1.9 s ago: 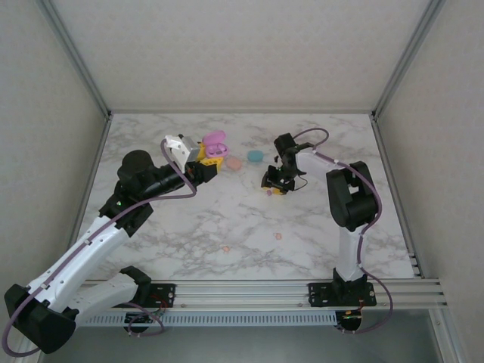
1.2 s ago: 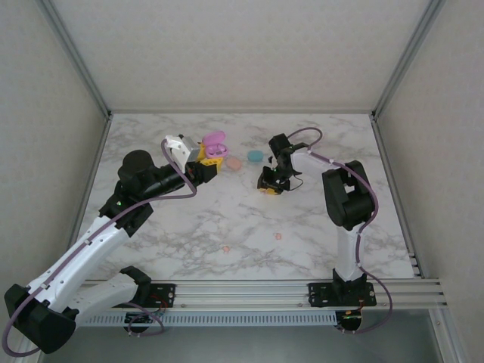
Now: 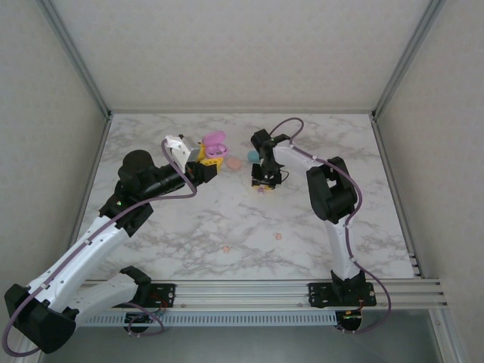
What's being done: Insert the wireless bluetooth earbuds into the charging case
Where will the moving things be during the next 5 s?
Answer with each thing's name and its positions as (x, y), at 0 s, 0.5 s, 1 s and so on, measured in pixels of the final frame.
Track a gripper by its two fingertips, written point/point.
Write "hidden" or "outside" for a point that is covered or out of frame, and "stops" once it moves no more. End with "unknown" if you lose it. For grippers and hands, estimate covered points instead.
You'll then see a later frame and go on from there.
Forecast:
purple charging case: (216, 144) (216, 144) (216, 144) (216, 144) (216, 145) (217, 146) (220, 146) (226, 147) stops
purple earbud: (261, 190) (261, 190) (261, 190) (261, 190) (261, 190) (257, 176) (249, 163) (235, 155) (226, 156) stops
robot's left gripper: (213, 149)/(220, 157) (213, 149)/(220, 157) (213, 149)/(220, 157) (213, 149)/(220, 157) (213, 150)/(220, 158) (214, 151)/(220, 159) (218, 152)/(225, 159) (224, 152)/(230, 160) stops
robot's right gripper: (255, 187)/(263, 188) (255, 188)/(262, 189) (256, 189)/(261, 190) (256, 190)/(262, 190) (257, 190)/(261, 190) (255, 187)/(258, 187) (251, 150)/(253, 151) (232, 148)/(234, 149) (221, 147)/(223, 148) stops

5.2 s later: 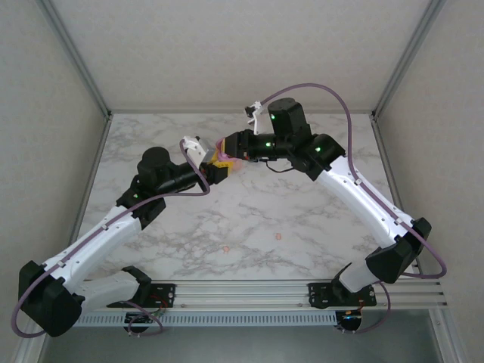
purple charging case: (227, 150) (227, 150) (227, 151) (228, 153) (229, 155) (229, 152) (229, 150) (229, 151) (229, 152) (240, 150) (265, 163)
robot's left gripper: (225, 153)/(231, 161) (225, 153)/(231, 161) (224, 154)/(230, 162) (226, 157)/(232, 166) (225, 154)/(231, 162) (227, 150)/(233, 158) (228, 149)/(234, 157) (226, 150)/(232, 158) (226, 152)/(233, 162) (224, 151)/(233, 163) (215, 146)/(228, 159)
robot's right gripper: (221, 148)/(225, 149) (220, 147)/(227, 149) (238, 134)/(248, 136) (225, 130)/(240, 134) (235, 147)/(247, 151) (232, 146)/(236, 153) (229, 149)/(231, 154) (230, 149)/(232, 153) (230, 149)/(232, 153) (235, 148)/(237, 152) (272, 153)/(275, 157)

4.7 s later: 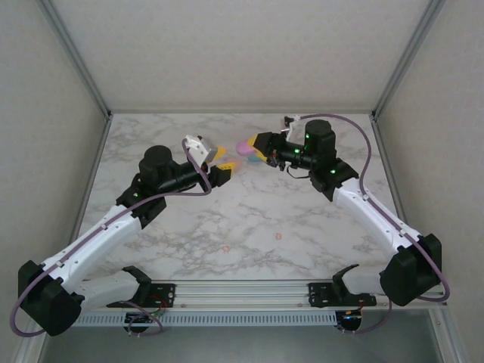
purple charging case: (247, 148) (277, 173) (271, 174) (270, 168) (275, 172) stops
robot's left gripper: (224, 151)/(233, 164) (205, 140)/(222, 153) (192, 139)/(213, 148) (191, 140)/(212, 149) (190, 140)/(212, 148) (178, 140)/(202, 145) (163, 145)/(189, 145) (160, 145)/(187, 145) stops
robot's right gripper: (248, 144)/(250, 148) (277, 168)/(280, 173) (272, 170)/(275, 174) (270, 164)/(274, 168) (274, 168)/(283, 175) (268, 150)/(281, 155) (233, 162)/(246, 155) (227, 166)/(240, 157) (226, 167)/(238, 158) (228, 170)/(237, 162) (229, 169)/(236, 164)

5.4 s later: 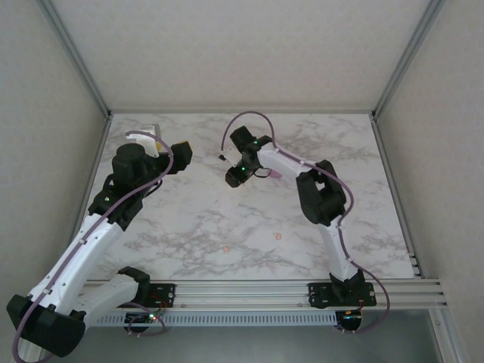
robot's left gripper: (158, 146)/(183, 144) (193, 143)/(210, 141) (224, 147)/(235, 147) (227, 153)/(235, 152) (230, 152)/(234, 151) (233, 147)/(236, 146) (234, 147)/(236, 146) (232, 146)/(236, 145) (211, 152)/(221, 166) (223, 165)/(228, 181) (228, 165)/(231, 179)
robot's right gripper: (229, 183)/(235, 178) (232, 167)/(238, 159) (233, 166)/(239, 158) (230, 165)/(237, 156) (232, 164)/(239, 155) (241, 169)/(252, 152) (239, 162)/(247, 147) (239, 159)/(244, 149) (240, 166)/(242, 156) (239, 174)/(239, 164) (237, 177)/(236, 166)

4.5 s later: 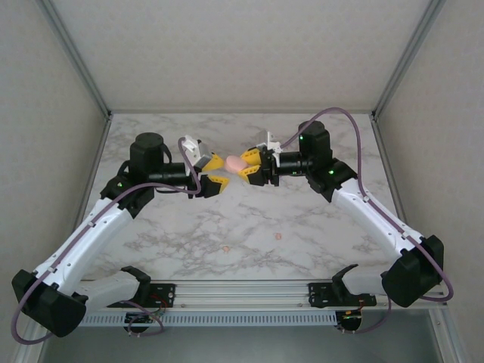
salmon-pink charging case: (236, 164) (235, 165) (234, 165) (233, 166) (231, 163) (231, 160) (234, 161) (229, 149) (225, 139) stops
robot's left gripper: (223, 165)/(228, 181) (228, 165)/(231, 179) (228, 164)/(232, 176) (229, 165)/(232, 176) (227, 162)/(230, 172) (227, 160)/(230, 169) (230, 164)/(232, 173) (224, 154)/(229, 161) (222, 145)/(227, 151) stops
robot's right gripper: (239, 174)/(239, 164) (237, 177)/(236, 166) (236, 177)/(236, 166) (236, 177)/(235, 166) (235, 174)/(236, 159) (236, 171)/(239, 157) (239, 158)/(245, 144) (250, 145)/(262, 136) (278, 171)/(289, 174) (273, 230)/(284, 233) (269, 235)/(279, 238)

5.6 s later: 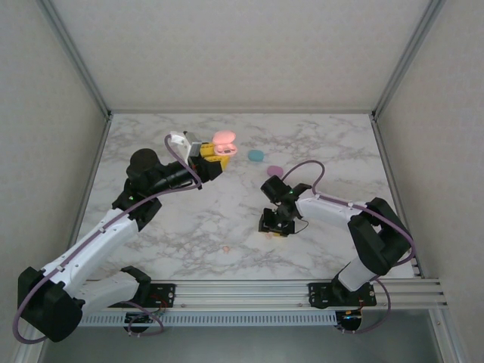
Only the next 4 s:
salmon-pink charging case: (225, 143) (225, 144) (223, 144) (223, 144) (221, 143) (214, 138) stops
robot's left gripper: (221, 149)/(226, 155) (221, 149)/(226, 156) (220, 149)/(225, 156) (220, 149)/(225, 156) (218, 148)/(224, 155) (210, 145)/(216, 151) stops
robot's right gripper: (261, 233)/(271, 235) (259, 227)/(269, 229) (258, 236)/(269, 236) (259, 242)/(270, 242) (259, 239)/(269, 238) (259, 241)/(267, 238) (260, 245)/(268, 242) (262, 244)/(269, 241) (265, 244)/(270, 241)

